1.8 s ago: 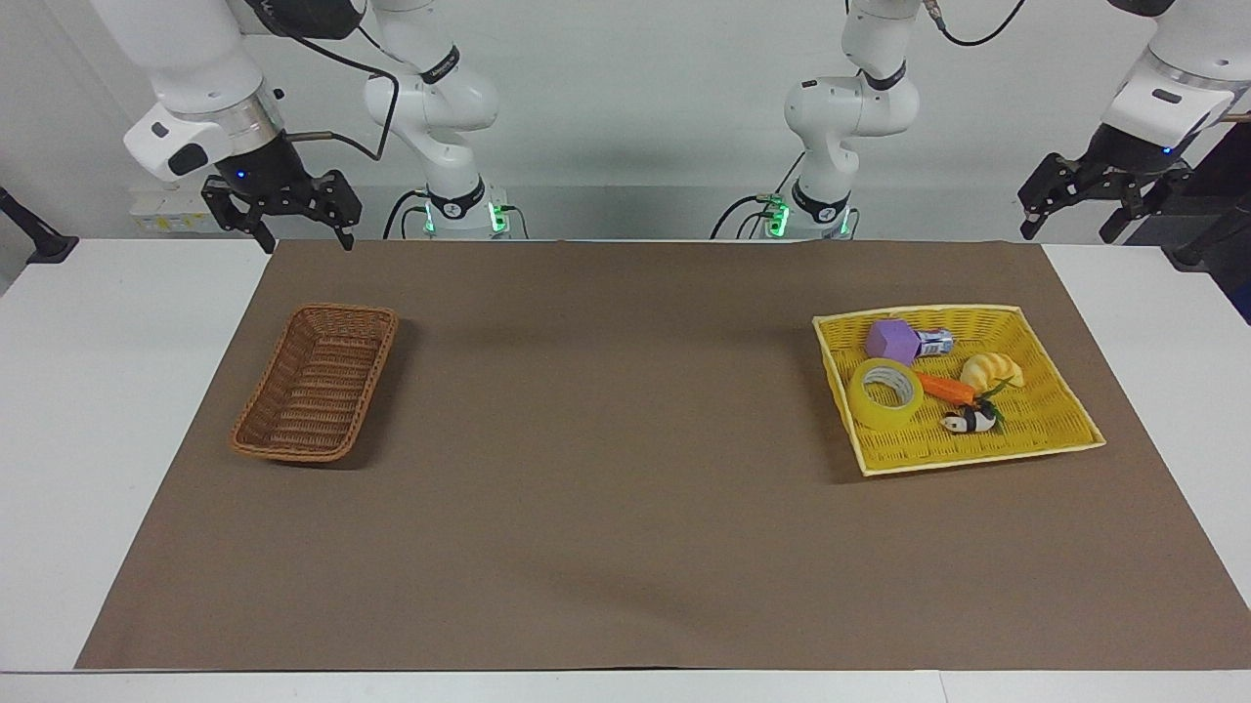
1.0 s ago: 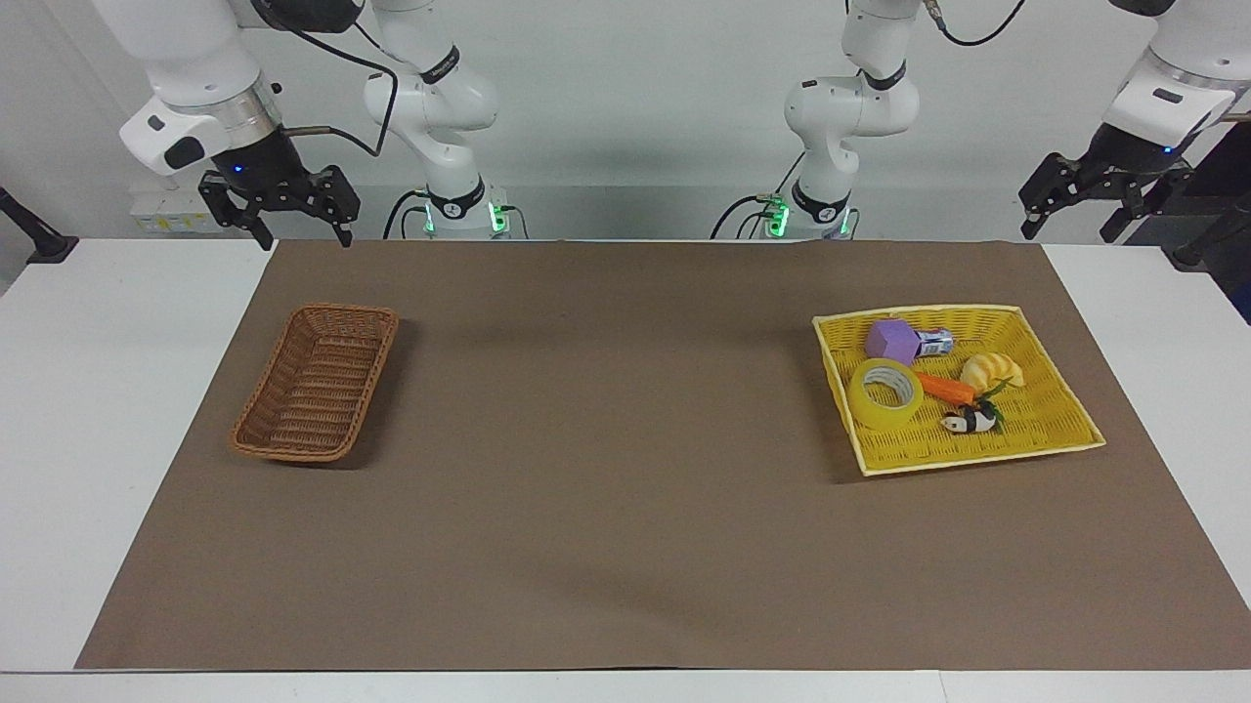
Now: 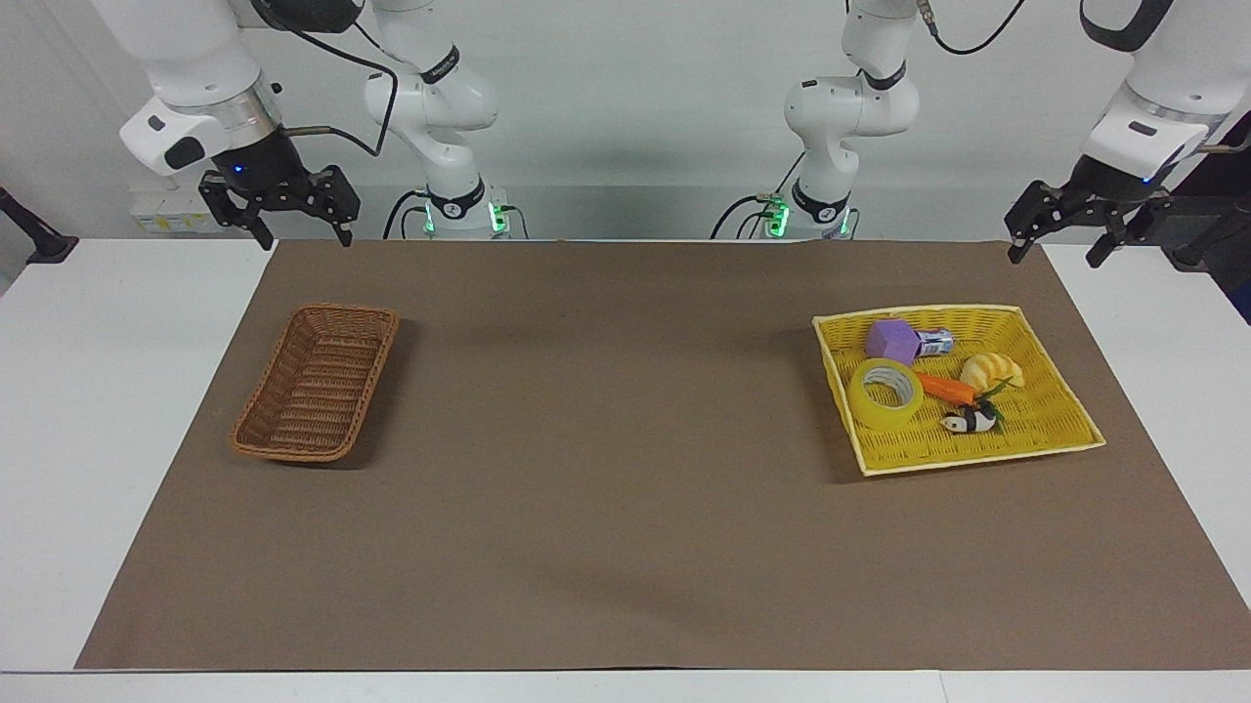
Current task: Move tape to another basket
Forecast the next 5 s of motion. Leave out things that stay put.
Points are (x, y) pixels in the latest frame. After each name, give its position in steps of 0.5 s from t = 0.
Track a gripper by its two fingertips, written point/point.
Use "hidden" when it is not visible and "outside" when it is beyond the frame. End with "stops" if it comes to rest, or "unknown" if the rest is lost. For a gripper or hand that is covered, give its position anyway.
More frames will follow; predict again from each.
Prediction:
yellow tape roll: (885, 392) (885, 392) (885, 392) (885, 392) (885, 393) (887, 394) (827, 373) (790, 361) (712, 346) (640, 330) (636, 328)
robot's left gripper: (1001, 288)/(1070, 292) (953, 343)/(1016, 347) (906, 376)/(964, 382) (886, 398)/(941, 405) (893, 400)/(918, 405) (913, 400)/(926, 403) (856, 376)/(869, 379) (744, 360)/(756, 363) (673, 348)/(684, 350) (657, 340)/(669, 342) (654, 339)/(666, 341)
robot's right gripper: (270, 244)/(343, 241) (267, 243)/(340, 241) (268, 243)/(341, 241) (271, 242)/(344, 239) (277, 242)/(349, 239) (293, 245)/(363, 239) (332, 259)/(396, 250) (439, 295)/(493, 281) (510, 316)/(555, 297) (569, 345)/(607, 330) (592, 347)/(626, 333)

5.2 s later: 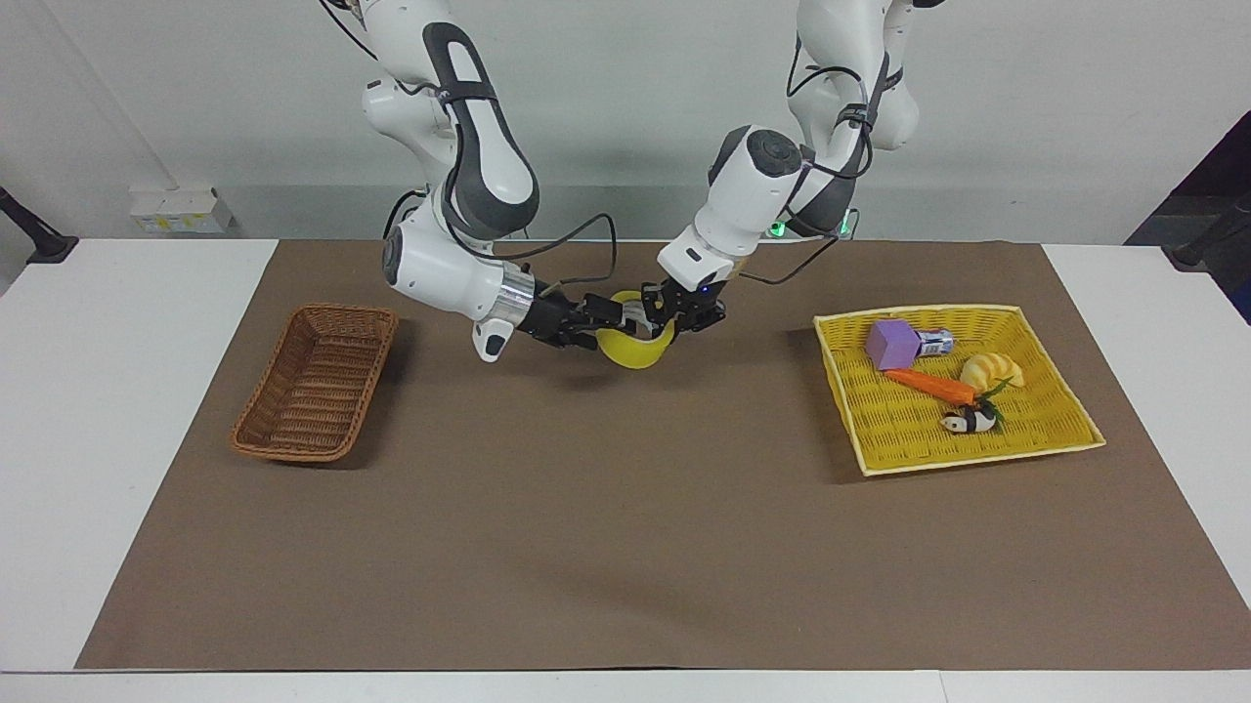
yellow tape roll: (635, 328) (635, 330) (635, 330) (631, 350) (615, 353) (549, 340) (437, 350) (331, 350) (295, 356) (295, 361) (283, 365)
robot's left gripper: (654, 339)/(666, 342) (655, 341)/(666, 343) (654, 341)/(667, 344) (647, 337)/(697, 347) (741, 345)/(797, 350) (884, 365)/(947, 371) (996, 287)/(1071, 292) (1010, 256)/(1087, 263) stops
robot's right gripper: (596, 344)/(632, 330) (605, 343)/(630, 332) (606, 343)/(630, 332) (607, 342)/(627, 333) (592, 340)/(612, 331) (529, 328)/(550, 317) (411, 333)/(436, 326) (307, 331)/(336, 327) (280, 337)/(313, 335) (265, 335)/(323, 332) (278, 349)/(343, 346)

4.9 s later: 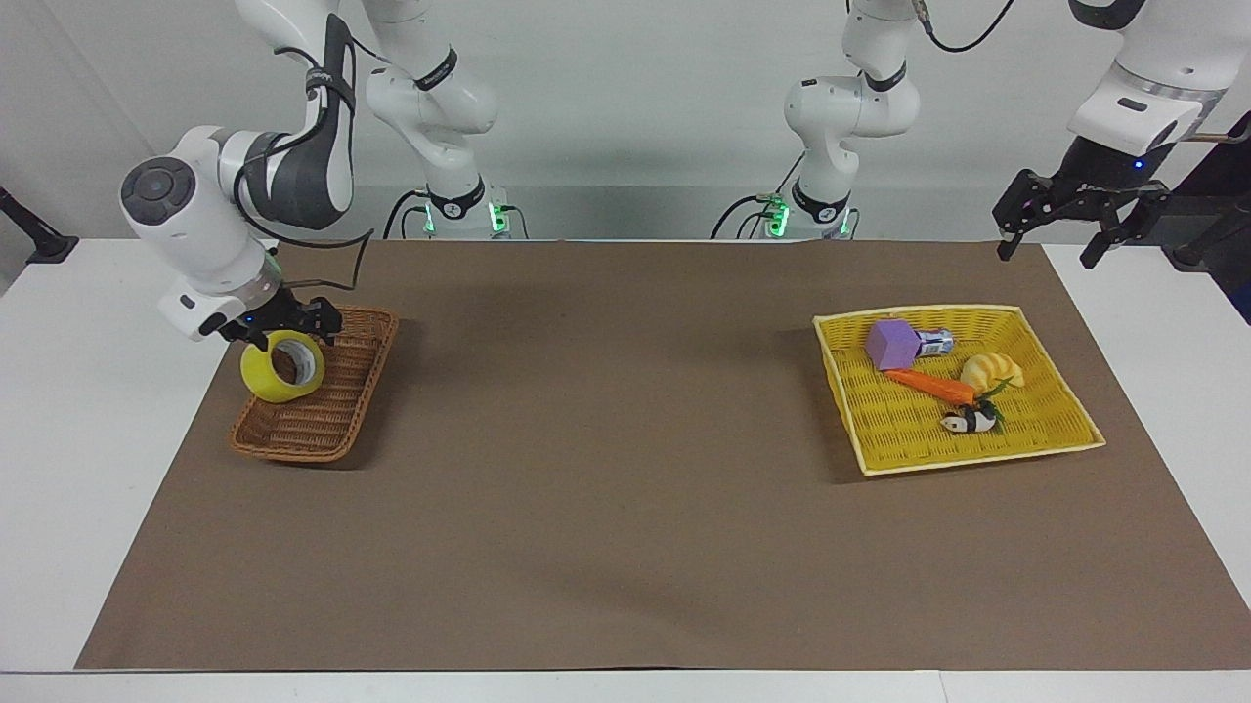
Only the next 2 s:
robot's right gripper: (275, 350)/(340, 345) (300, 307)/(367, 309) (291, 265)/(362, 266) stops

